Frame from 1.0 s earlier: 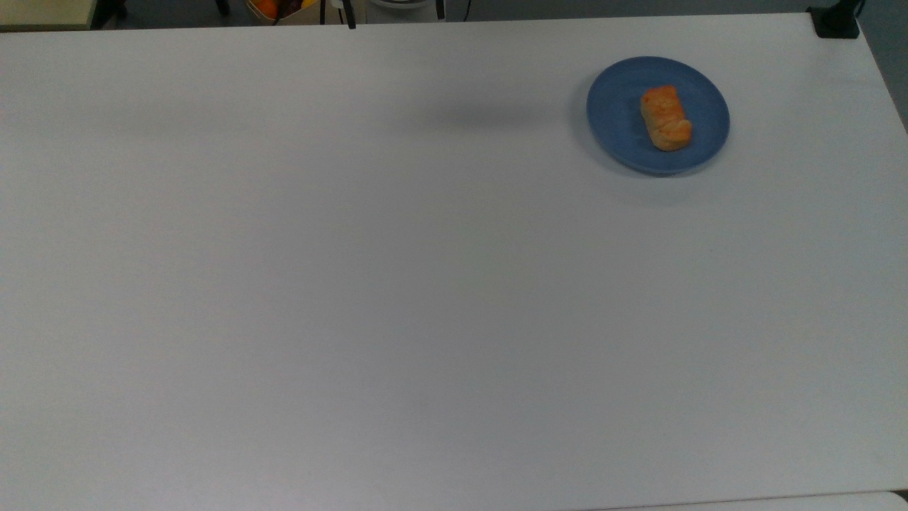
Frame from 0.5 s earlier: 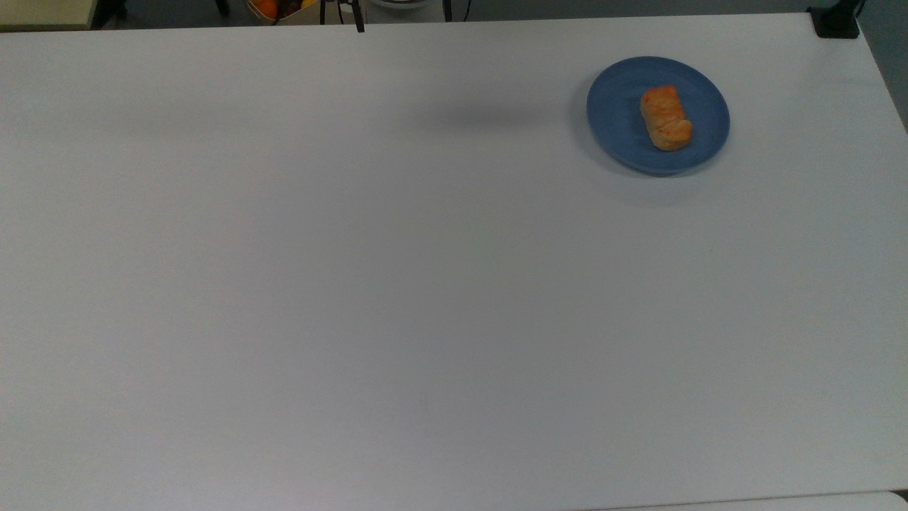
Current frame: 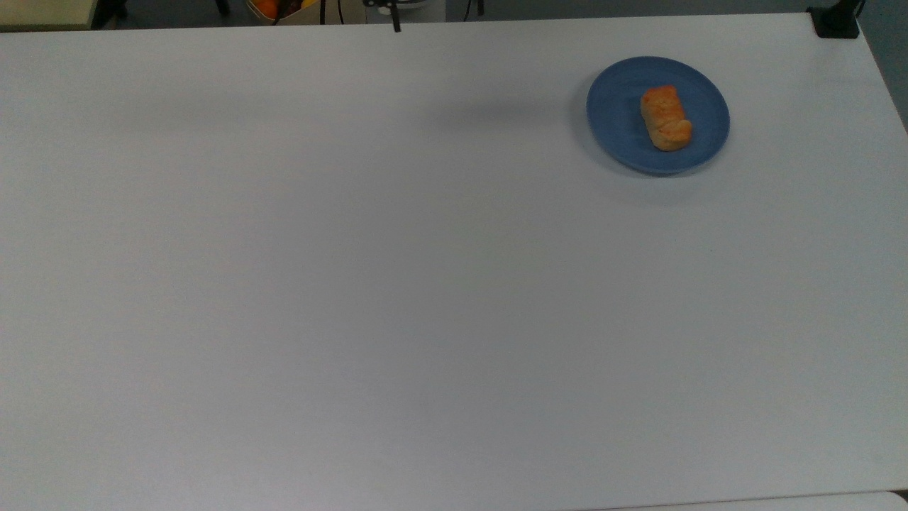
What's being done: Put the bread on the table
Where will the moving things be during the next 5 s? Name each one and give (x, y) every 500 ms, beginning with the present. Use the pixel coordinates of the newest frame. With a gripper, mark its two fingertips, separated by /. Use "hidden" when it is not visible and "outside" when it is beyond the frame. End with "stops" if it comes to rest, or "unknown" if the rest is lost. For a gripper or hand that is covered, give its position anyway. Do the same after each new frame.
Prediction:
golden bread roll: (665, 118) (665, 118) (665, 118) (665, 118) (665, 118) (665, 118) (663, 119) (666, 113) (636, 85) (542, 58) (419, 37)
gripper: (402, 26)/(477, 11) (520, 18)/outside (595, 39)/(654, 19) (637, 86)/(694, 70) (639, 108)/(693, 98) (637, 120)/(686, 111) (646, 122)/(674, 117) (657, 117)/(678, 114) (636, 86)/(660, 84) (523, 59)/(550, 56) (397, 36)/(425, 32)

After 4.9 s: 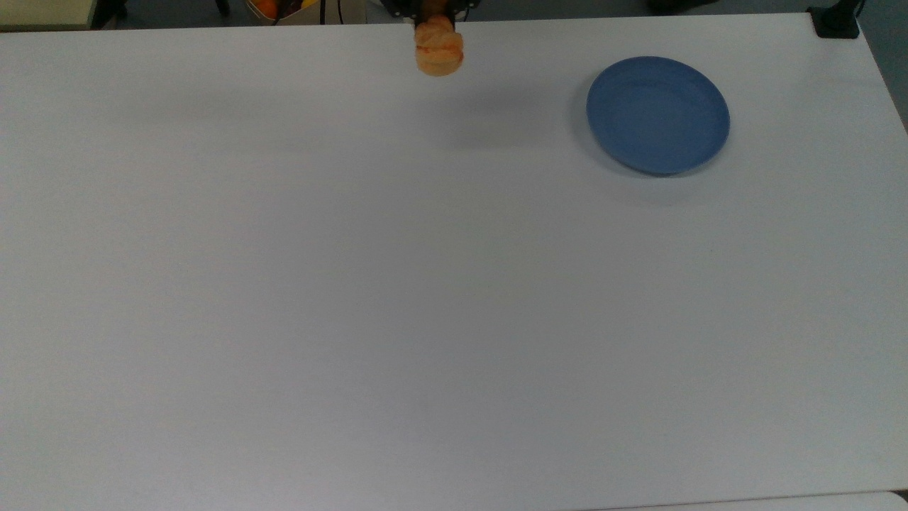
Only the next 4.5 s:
golden bread roll: (437, 33) (363, 54) (341, 103) (334, 139) stops
gripper: (418, 35)/(446, 32) (346, 53)/(372, 48) (327, 104)/(351, 100) (322, 140)/(345, 138) (314, 146)/(353, 141) (306, 120)/(365, 117) (320, 52)/(389, 58) (379, 32)/(453, 39) (410, 16)/(487, 23) (369, 27)/(450, 24)

